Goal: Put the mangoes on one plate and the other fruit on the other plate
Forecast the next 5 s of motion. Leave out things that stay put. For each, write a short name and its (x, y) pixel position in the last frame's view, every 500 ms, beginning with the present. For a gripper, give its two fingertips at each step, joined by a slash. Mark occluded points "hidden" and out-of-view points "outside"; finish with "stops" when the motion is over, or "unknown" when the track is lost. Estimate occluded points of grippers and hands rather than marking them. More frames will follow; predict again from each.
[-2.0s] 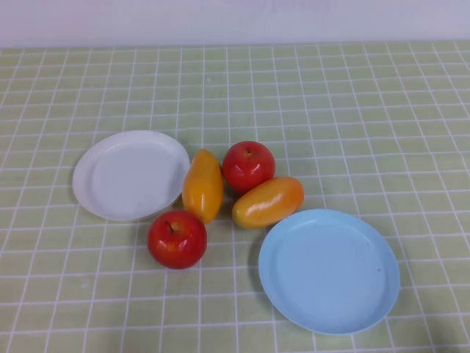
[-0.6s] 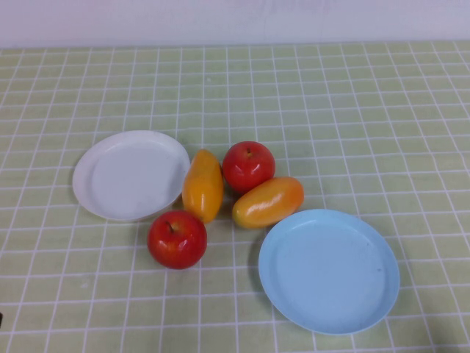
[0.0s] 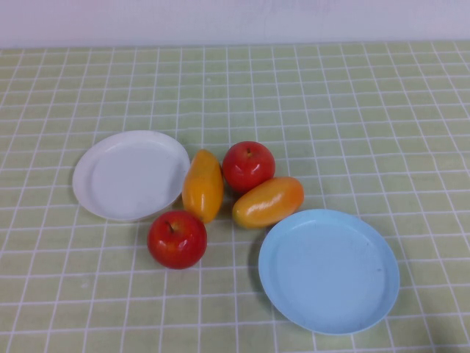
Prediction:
red apple: (177, 239) (177, 239) (177, 239) (177, 239) (177, 239) (177, 239) (177, 239) (178, 238) (182, 215) (132, 176) (114, 178)
robot's left gripper: outside (35, 253)/(35, 253) (109, 220)/(109, 220) (160, 222)/(174, 233) (161, 215)/(201, 245) (165, 212)/(203, 241) (157, 221)/(195, 248) (159, 223)/(192, 247) (158, 215)/(191, 238) (109, 147)/(143, 172) (94, 169)/(129, 186)

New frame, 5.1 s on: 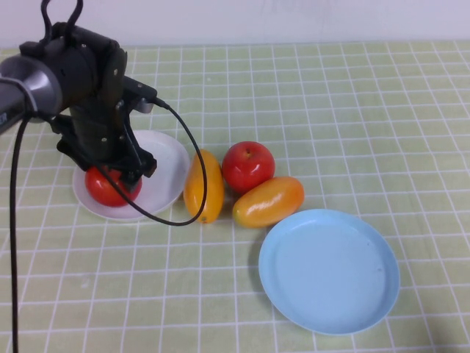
red apple: (113, 180) (113, 181) (113, 181) (113, 181) (113, 181) (113, 181) (113, 181) (113, 181) (109, 182) stops
red apple: (248, 168) (248, 168) (248, 168) (247, 167) (247, 167) (239, 143) (228, 112) (179, 104) (145, 141) (154, 163) (160, 167)
robot's left gripper: (93, 168)/(128, 186) (103, 119)/(148, 133) (219, 137)/(254, 164) (243, 144)/(274, 175) (233, 146)/(265, 174) (235, 148)/(264, 172) (234, 121)/(263, 146) (147, 63)/(185, 83) (125, 127)/(160, 143) (131, 143)/(167, 160) (118, 85)/(159, 101)

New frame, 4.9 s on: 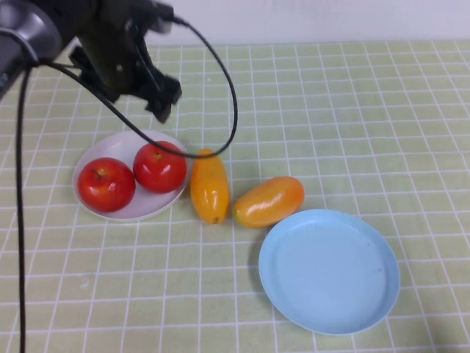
robot's left gripper: (120, 100)/(163, 117) (120, 48)/(121, 48) (57, 85)/(57, 86) (9, 263)/(9, 263) outside outside outside stops

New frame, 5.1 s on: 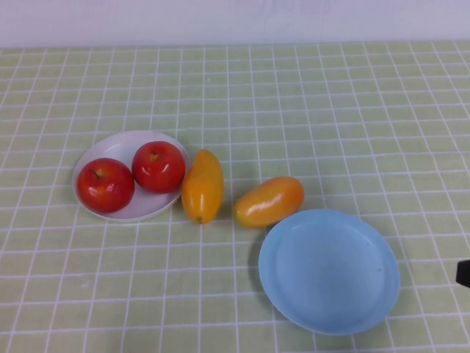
yellow mango: (202, 187) (202, 187) (207, 186) (212, 186) (218, 181) (240, 179) (300, 242) (301, 272) (293, 280) stops
orange mango: (268, 202) (268, 202) (269, 202) (269, 202) (269, 202) (269, 202) (269, 202) (269, 202) (269, 202) (271, 198) (274, 190)
robot's right gripper: outside (367, 231)/(367, 231) (202, 167)/(236, 163) (188, 180)/(226, 179) (198, 187)/(229, 184) (212, 163)/(245, 155) (277, 248)/(313, 239) (275, 271)/(318, 261) (256, 220)/(303, 216) (255, 196)/(297, 204) (247, 195)/(281, 200)

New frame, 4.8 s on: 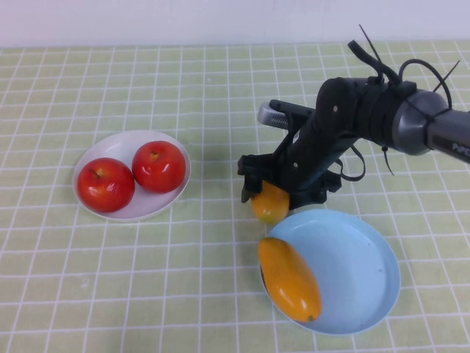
orange mango: (273, 190) (275, 188) (306, 225) (337, 262) (341, 275) stops
robot's right gripper: (247, 198)/(287, 205) (253, 195)/(288, 197) (317, 235)/(358, 228) (326, 279)/(365, 269) (331, 278)/(376, 266) (387, 303)/(388, 303) (406, 262)/(406, 262) outside outside outside outside

